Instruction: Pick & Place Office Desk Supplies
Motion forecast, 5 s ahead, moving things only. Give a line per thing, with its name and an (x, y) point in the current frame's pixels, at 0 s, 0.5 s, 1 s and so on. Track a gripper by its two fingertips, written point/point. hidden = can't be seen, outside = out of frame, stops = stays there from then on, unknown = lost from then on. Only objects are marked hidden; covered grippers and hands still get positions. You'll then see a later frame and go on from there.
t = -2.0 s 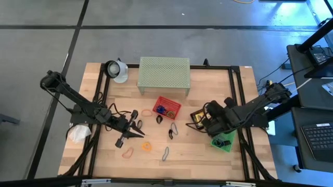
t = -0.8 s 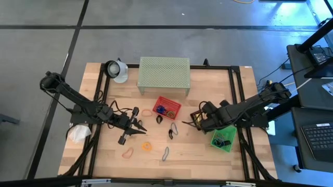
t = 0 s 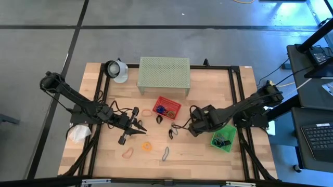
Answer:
robot's left gripper: (147, 132)/(146, 133) (147, 132)/(146, 133) (146, 133)/(146, 134) (142, 131)/(141, 133) (139, 132)/(139, 134) (140, 129)/(140, 131) stops
robot's right gripper: (198, 120)/(198, 120) (195, 120)/(196, 119) (194, 122)/(196, 119) (184, 125)/(186, 122) (172, 135)/(173, 133) (172, 134)/(173, 132) (170, 135)/(171, 133) (170, 139)/(171, 136) (167, 139)/(170, 134) (168, 138)/(169, 136) (170, 137)/(170, 137)

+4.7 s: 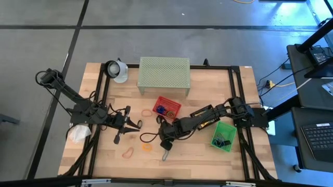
robot's left gripper: (140, 129)/(140, 131) (140, 129)/(140, 131) (141, 126)/(141, 128) (148, 126)/(147, 127) (155, 129)/(154, 131) (160, 129)/(159, 131) (162, 128)/(161, 129) (160, 128)/(159, 130) (157, 128)/(157, 130) (154, 128)/(154, 130) (146, 139)/(145, 140)
robot's right gripper: (169, 138)/(169, 137) (172, 138)/(172, 138) (189, 133)/(189, 133) (211, 137)/(211, 137) (222, 143)/(222, 143) (222, 140)/(222, 140) (221, 139)/(221, 139) (220, 140)/(221, 140) (220, 142)/(223, 140) (219, 142)/(223, 139) (210, 137)/(213, 134)

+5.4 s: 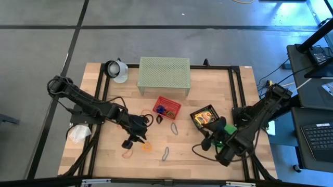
orange hair tie: (147, 146) (147, 146) hidden hidden hidden hidden hidden (161, 109) (164, 105) (162, 108) (163, 109)
robot's left gripper: (146, 140)/(144, 143) (146, 145)/(144, 148) (148, 143)/(146, 147) (148, 142)/(147, 146) (147, 144)/(147, 144) (147, 141)/(147, 141) (156, 119)/(156, 119) (163, 106)/(163, 106) (165, 103)/(165, 104) (163, 106)/(163, 106) (162, 108)/(162, 108)
robot's right gripper: (198, 128)/(201, 124) (196, 121)/(199, 118) (194, 123)/(197, 120) (188, 128)/(191, 124) (188, 125)/(190, 121) (187, 127)/(190, 123) (187, 127)/(190, 122) (187, 127)/(190, 123) stops

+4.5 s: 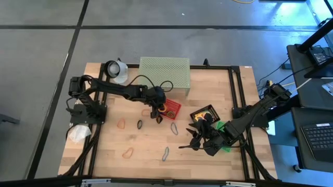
robot's left gripper: (163, 106)/(163, 106) (162, 108)/(162, 108) (162, 106)/(163, 108) (164, 108)/(164, 112) (154, 117)/(153, 121) (128, 114)/(129, 119) (121, 125)/(122, 129) stops

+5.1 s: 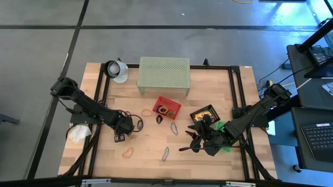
pink rubber band: hidden hidden hidden (146, 133) (147, 133) (147, 133) (146, 134) (147, 132) (150, 129) (160, 131) hidden
robot's left gripper: (120, 127)/(120, 131) (121, 129)/(121, 129) (134, 128)/(134, 128) (148, 137)/(148, 137) (148, 137)/(148, 137) (148, 137)/(148, 137) (147, 138)/(147, 138) (146, 140)/(146, 140) (146, 132)/(144, 135) (148, 126)/(147, 129) (134, 141)/(132, 144)
robot's right gripper: (186, 131)/(188, 127) (186, 131)/(188, 127) (184, 132)/(186, 128) (170, 134)/(171, 129) (157, 132)/(157, 125) (144, 133)/(146, 126) (144, 132)/(145, 128) (145, 132)/(145, 132) (152, 126)/(152, 126) (155, 130)/(155, 130) (199, 130)/(199, 130)

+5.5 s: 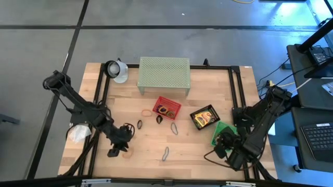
robot's right gripper: (223, 139)/(223, 139) (225, 139)/(225, 139) (226, 140)/(227, 139) (224, 141)/(229, 137) (224, 142)/(228, 139) (217, 145)/(220, 142) (218, 140)/(222, 137) (214, 139)/(218, 137) (213, 141)/(216, 138) (211, 142)/(214, 139) (209, 144)/(212, 141)

